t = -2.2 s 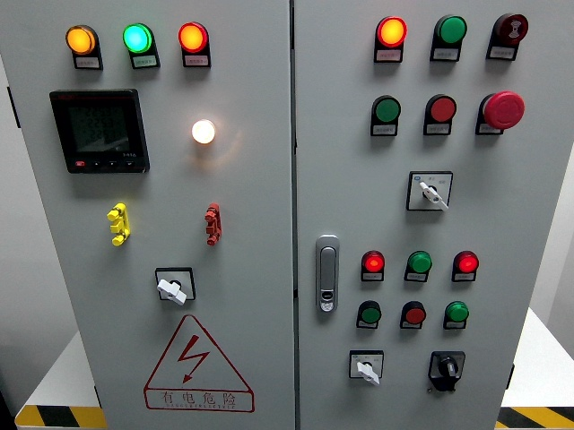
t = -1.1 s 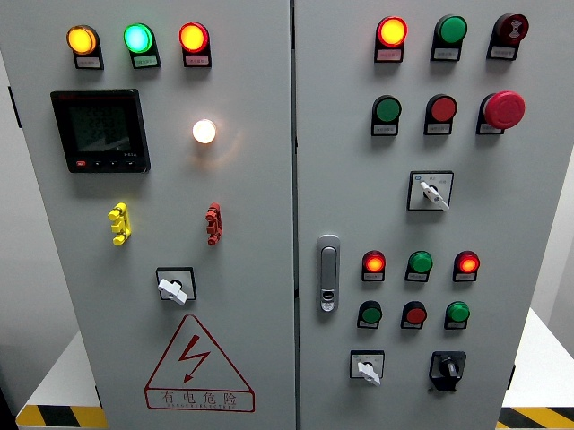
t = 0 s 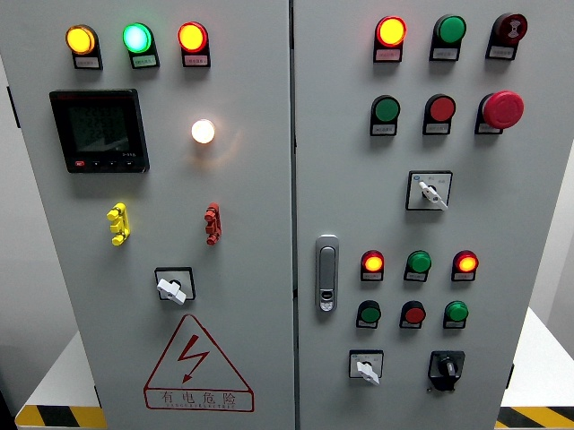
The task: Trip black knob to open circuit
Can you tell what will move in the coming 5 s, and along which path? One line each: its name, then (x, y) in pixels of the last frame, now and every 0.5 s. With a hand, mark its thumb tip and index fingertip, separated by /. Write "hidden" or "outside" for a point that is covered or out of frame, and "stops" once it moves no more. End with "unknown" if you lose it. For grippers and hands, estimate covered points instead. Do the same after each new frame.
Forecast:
right robot hand: outside outside outside outside outside (465, 428)/(477, 421) (453, 427)/(466, 402) (449, 424)/(460, 390) (448, 422)/(457, 386) (445, 421)/(456, 384) (443, 420)/(456, 383)

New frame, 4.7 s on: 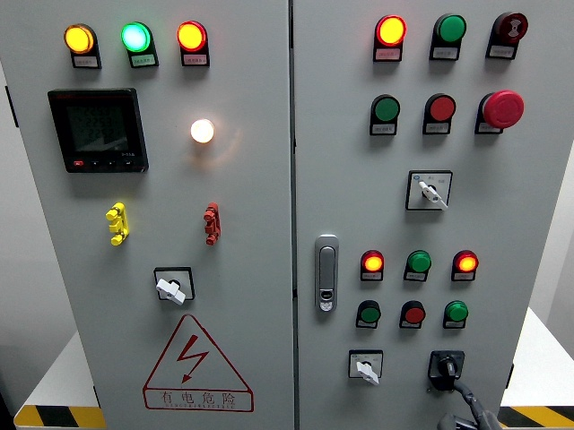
right robot hand: (443, 420)/(456, 383) (442, 420)/(456, 383) (437, 422)/(452, 386) (433, 423)/(450, 386) (429, 420)/(447, 385) (429, 421)/(447, 386) (436, 420)/(451, 385) (443, 419)/(455, 384) (452, 421)/(461, 385) (465, 426)/(472, 394) (469, 428)/(476, 413)

